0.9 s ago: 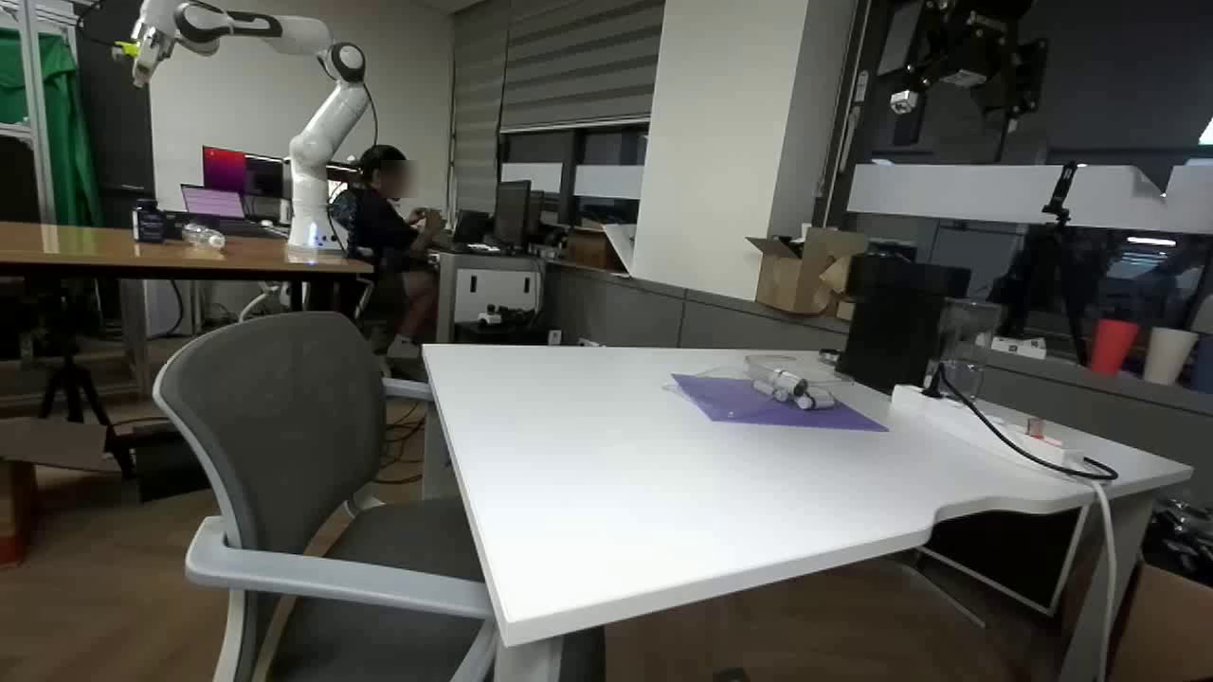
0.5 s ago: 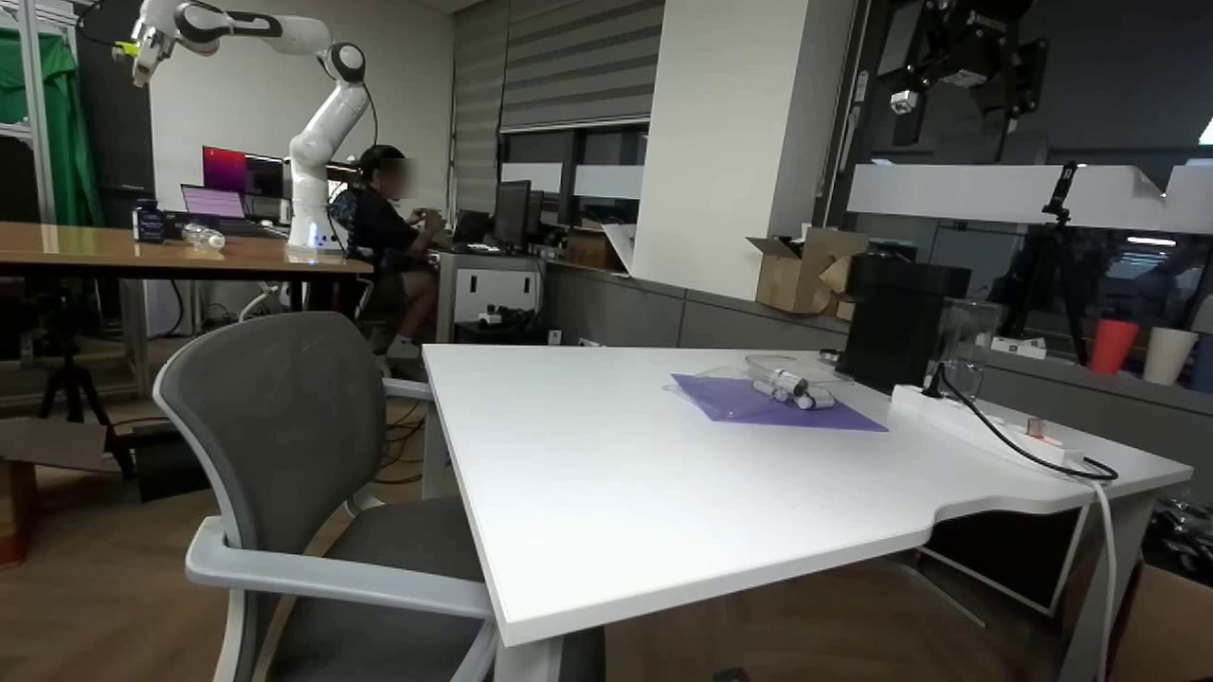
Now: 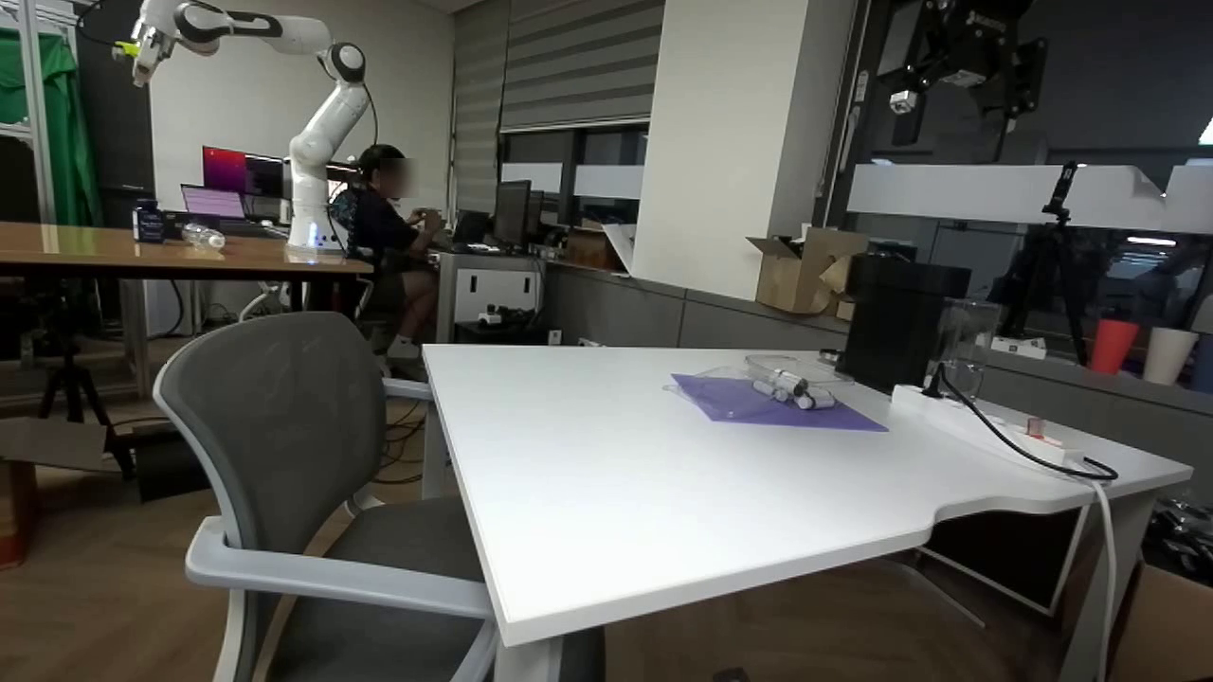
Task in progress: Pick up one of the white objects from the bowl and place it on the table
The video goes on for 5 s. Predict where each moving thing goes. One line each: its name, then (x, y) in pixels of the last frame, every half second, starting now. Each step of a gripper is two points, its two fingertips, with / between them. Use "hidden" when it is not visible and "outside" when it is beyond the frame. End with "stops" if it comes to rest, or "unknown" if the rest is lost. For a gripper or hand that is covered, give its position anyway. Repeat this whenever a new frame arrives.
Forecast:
black robot gripper: (904, 117)/(991, 127) (906, 163)/(970, 170) (891, 197)/(944, 203) (879, 210)/(929, 217) (879, 208)/(929, 216) (867, 234)/(912, 243) (839, 279)/(875, 289) (808, 324)/(839, 329) (795, 347)/(827, 346) (793, 362)/(825, 359) (791, 371)/(824, 367)

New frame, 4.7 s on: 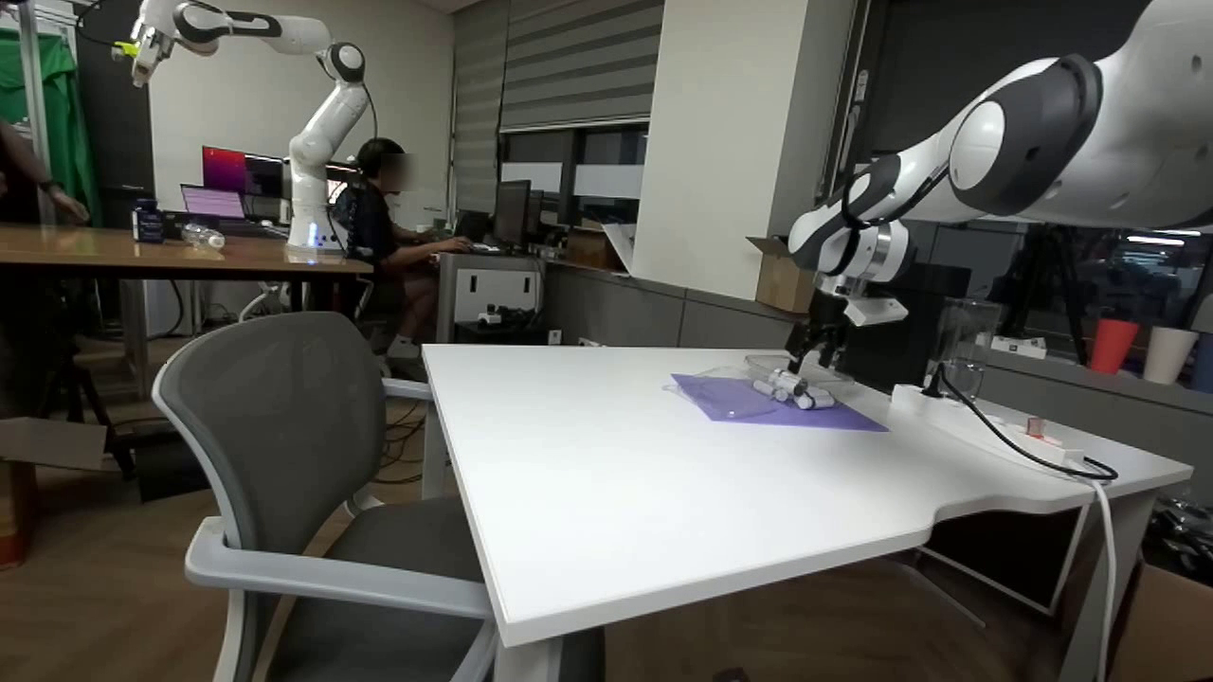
small white bottle with black cap: (788, 381) (788, 381) (788, 381) (788, 381) (788, 381) (792, 377) (784, 335) (735, 311) (654, 339) (609, 374) (602, 388)
black robot gripper: (792, 369)/(824, 366) (790, 372)/(823, 368) (787, 374)/(821, 370) (788, 377)/(816, 376) (790, 379)/(809, 383) (790, 377)/(804, 376) (782, 335)/(795, 335) (731, 313)/(744, 311) (650, 339)/(664, 337) (603, 373)/(620, 372) (596, 383)/(623, 385)

